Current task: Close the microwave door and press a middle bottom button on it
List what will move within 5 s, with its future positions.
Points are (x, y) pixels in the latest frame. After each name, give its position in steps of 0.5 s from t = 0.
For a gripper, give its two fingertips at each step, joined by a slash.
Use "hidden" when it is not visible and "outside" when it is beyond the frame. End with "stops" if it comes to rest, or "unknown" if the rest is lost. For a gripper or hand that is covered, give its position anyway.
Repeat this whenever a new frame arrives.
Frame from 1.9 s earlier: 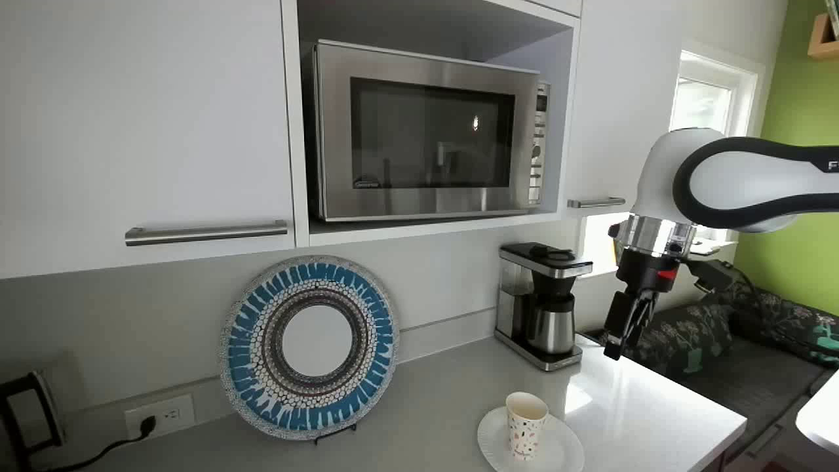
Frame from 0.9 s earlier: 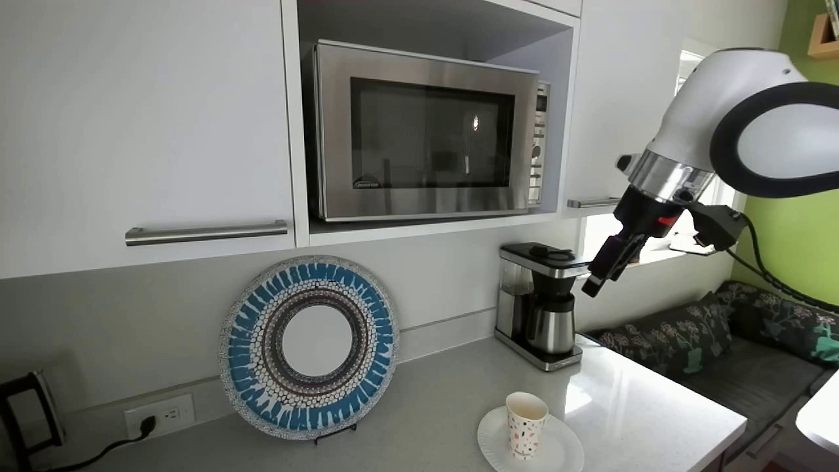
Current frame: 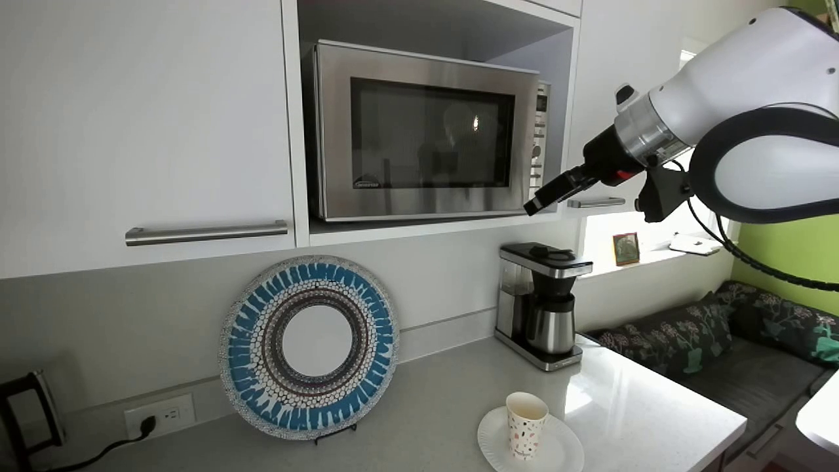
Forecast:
gripper: (555, 197)/(529, 210) (534, 181)/(505, 187) (516, 175)/(487, 178) (504, 175)/(475, 176) (500, 170)/(470, 169) (499, 164)/(467, 162) (495, 163)/(463, 162) (491, 162)/(458, 160) (505, 173)/(470, 172) (535, 182)/(499, 183) (551, 180)/(518, 183)

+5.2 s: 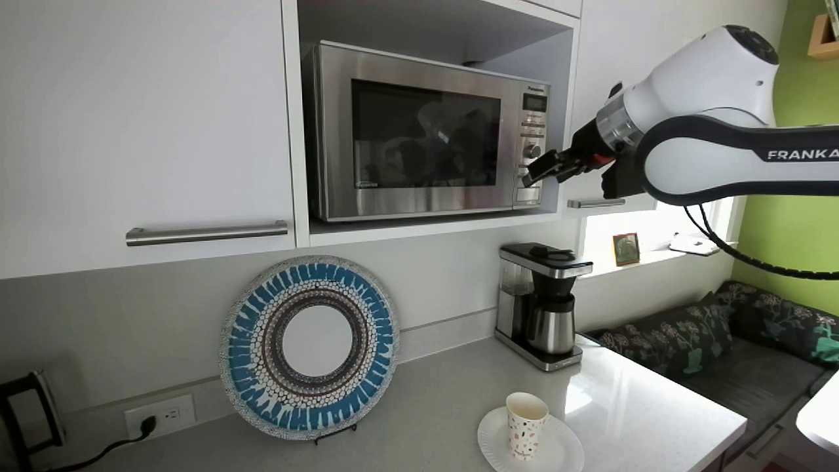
gripper: (557, 178)/(526, 183) (570, 174)/(541, 182) (572, 174)/(543, 182) (560, 184)/(539, 188) (548, 174)/(542, 174) (547, 175)/(547, 175) (543, 180)/(542, 180) (540, 177)/(539, 177) stops

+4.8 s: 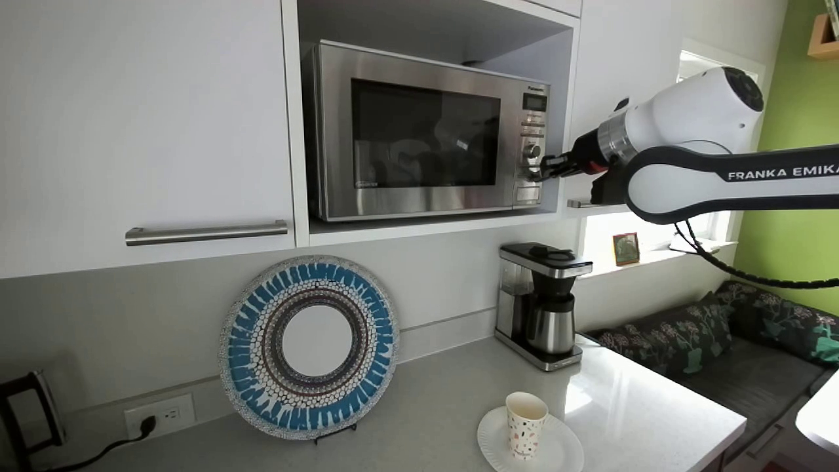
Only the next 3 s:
gripper: (536, 178)/(535, 178) (536, 177)/(536, 177) (551, 172)/(551, 172) (577, 166)/(568, 166) (609, 158)/(580, 161) (634, 156)/(596, 159) (647, 170)/(606, 173)

